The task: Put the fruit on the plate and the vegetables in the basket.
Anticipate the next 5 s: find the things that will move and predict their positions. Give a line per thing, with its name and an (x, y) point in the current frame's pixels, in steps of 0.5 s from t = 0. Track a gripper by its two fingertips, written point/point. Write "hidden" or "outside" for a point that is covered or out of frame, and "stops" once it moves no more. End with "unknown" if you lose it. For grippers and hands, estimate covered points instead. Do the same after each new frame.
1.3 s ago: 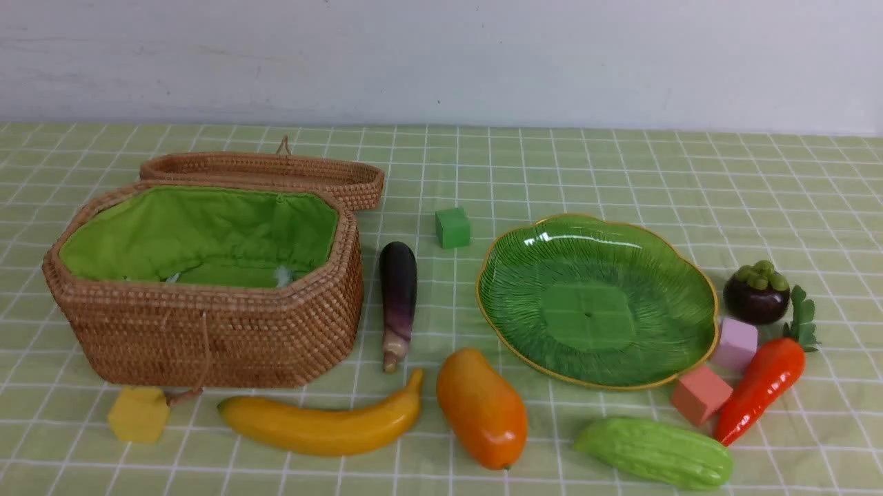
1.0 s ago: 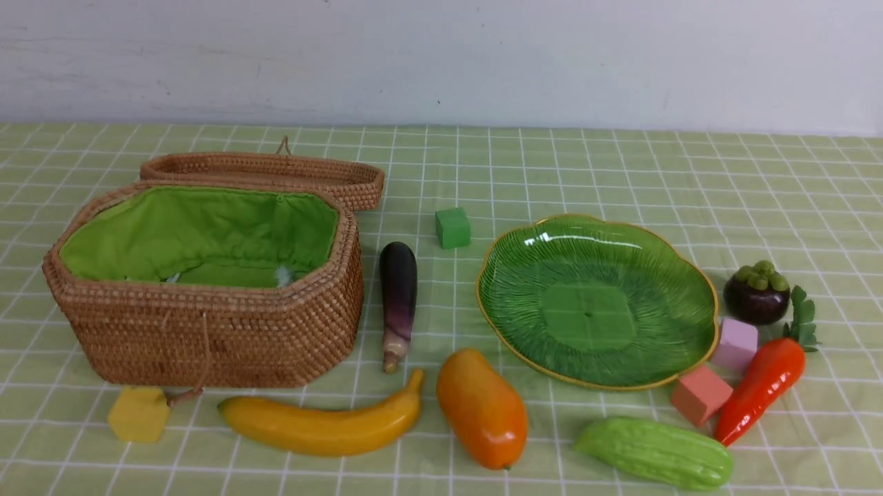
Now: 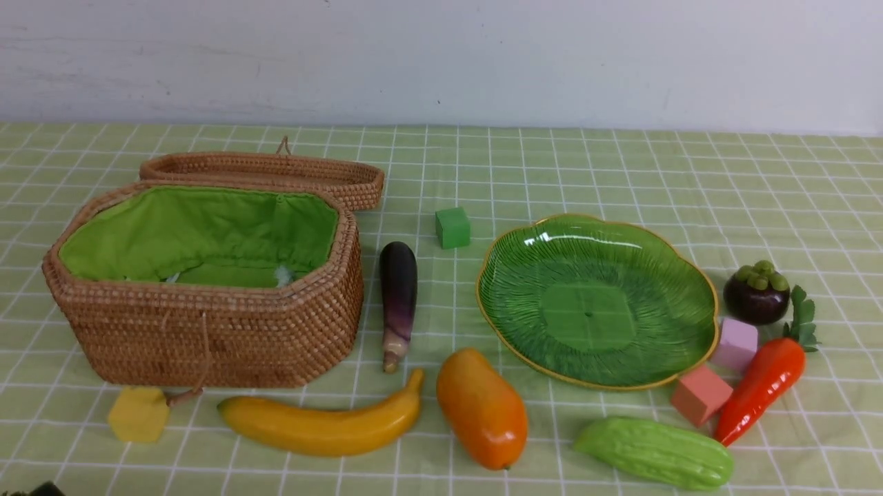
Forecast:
yellow banana: (326, 423) (326, 423) (326, 423) (326, 423) (326, 423) (326, 423) (382, 388) (452, 343) (518, 312) (578, 298) (638, 285)
robot's left gripper: outside outside (32, 370)/(32, 370) (215, 402)/(215, 402) (310, 468)/outside (358, 401)/(368, 464) (345, 432)/(348, 469) (354, 450)/(359, 493) (594, 248)/(623, 275) (624, 263)/(655, 287) (595, 228)/(647, 258)

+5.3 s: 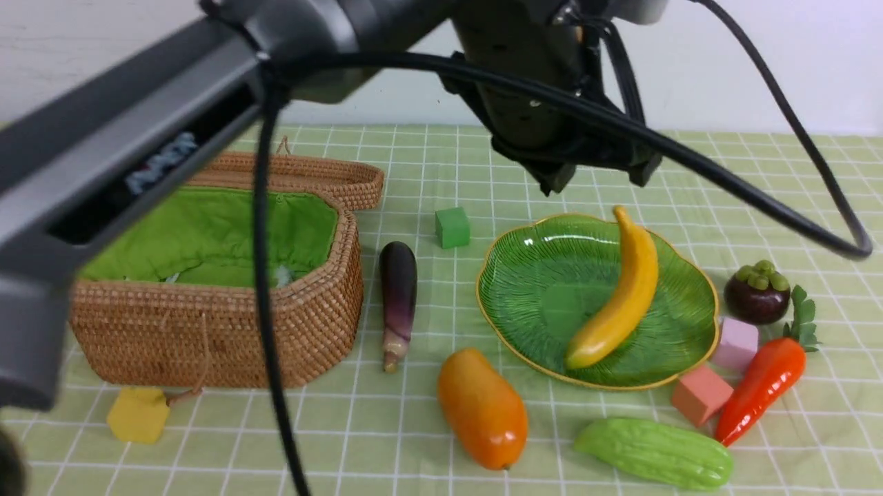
yellow banana: (625, 295) (607, 301) (592, 306) stops
purple eggplant: (397, 303) (397, 303) (399, 302) (407, 297) (415, 291) (399, 217) (368, 96) (166, 200) (197, 256) (218, 287) (218, 287)
robot's left gripper: (560, 177)/(560, 177) (435, 290)/(463, 303) (393, 273)/(439, 301) (384, 291)/(427, 317) (391, 303)/(418, 320) (450, 238)/(483, 254) (336, 107)/(374, 131) (145, 206)/(171, 233) (163, 212)/(198, 253) (175, 153)/(211, 181) (181, 302)/(181, 302)
robot's right gripper: outside outside outside outside outside outside outside (868, 419)/(871, 415) (811, 429)/(813, 424) (807, 429)/(809, 423) (739, 389)/(742, 385)

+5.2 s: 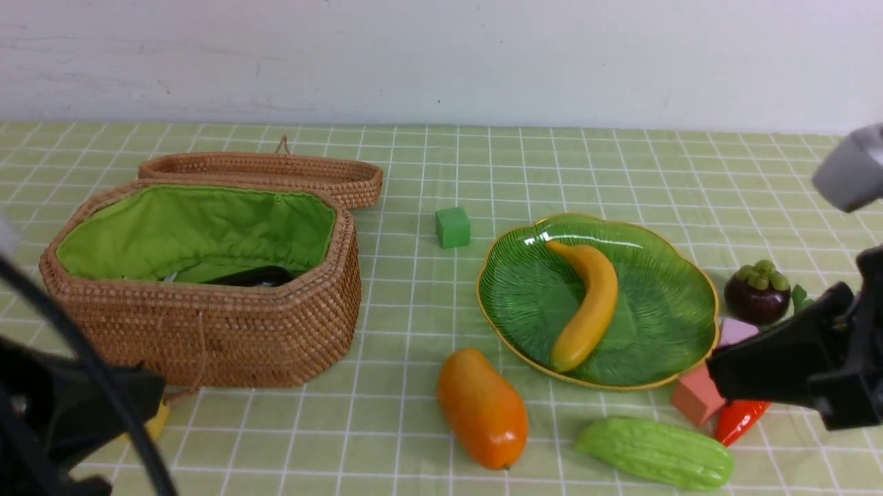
orange mango: (481, 408) (481, 408) (483, 408) (488, 407) (488, 406) (486, 408) (483, 402) (483, 398) (516, 333) (557, 251) (544, 278)
robot's left gripper: (151, 392)/(151, 392) (81, 445)/(82, 445) (96, 468)/(96, 468) (117, 493)/(117, 493) (117, 494)/(118, 494) (118, 491)/(118, 491) (118, 481)/(118, 481) stops
robot's right gripper: (717, 376)/(720, 373) (564, 394)/(570, 389) (445, 410)/(511, 372) (455, 424)/(513, 388) (453, 429)/(509, 394) (453, 428)/(509, 394) (445, 409)/(504, 377) (446, 410)/(505, 378) (446, 380)/(507, 350) (525, 241)/(584, 232) (531, 246)/(594, 233)

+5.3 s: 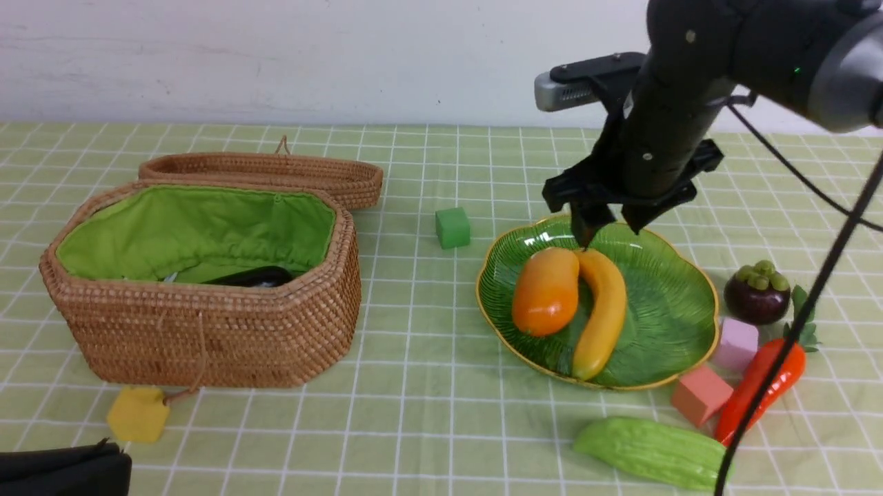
green bitter gourd: (655, 452) (655, 452) (653, 453) (650, 443) (580, 380) (435, 251) (198, 150) hidden hidden hidden hidden
robot's left gripper: (119, 474)/(119, 474) outside outside outside outside (89, 395)/(90, 396) outside outside (139, 456)/(141, 458) outside outside
robot's right gripper: (578, 234)/(627, 221) (753, 390)/(758, 384) (680, 475)/(701, 409) (661, 480)/(676, 427) outside/(671, 455) (457, 330)/(484, 281) (184, 184)/(222, 134) (208, 253)/(245, 194) (493, 201)/(493, 201) (830, 343)/(837, 343) (746, 363)/(810, 383)

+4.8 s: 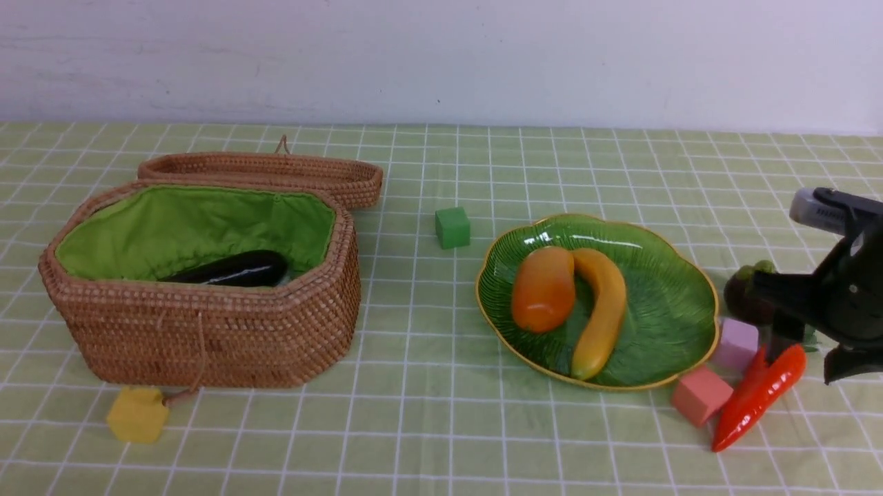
orange carrot with leaves: (768, 378) (768, 380) (733, 365) (513, 242) (270, 138) (213, 174) (237, 238) stops
dark purple mangosteen: (757, 295) (757, 295) (736, 282) (737, 284) (738, 287) hidden (738, 287) (738, 287) (738, 287) (739, 287) (749, 292)
robot's left gripper: outside outside outside outside outside outside (22, 353)/(27, 354) (156, 477)/(159, 483) outside outside outside
robot's right gripper: (770, 352)/(825, 369) (733, 387)/(790, 405) (765, 403)/(805, 412) (710, 283)/(750, 286) (276, 184)/(307, 160) (195, 202)/(242, 160) (353, 204)/(382, 176) (638, 97)/(639, 96) (810, 235)/(827, 237) (718, 246)/(781, 260) (715, 274)/(772, 285)

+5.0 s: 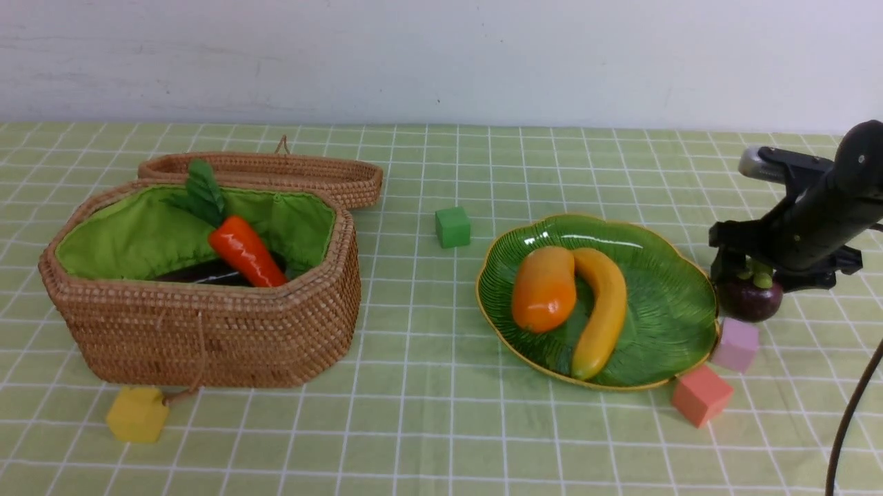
dark purple mangosteen: (749, 292) (760, 290) (758, 270) (685, 294) (656, 295) (647, 275) stops
robot's right gripper: (715, 274)/(772, 285) (722, 280)/(775, 288) (738, 251)/(794, 259) (633, 276)/(685, 278) (678, 249)/(734, 251) outside outside outside outside outside outside

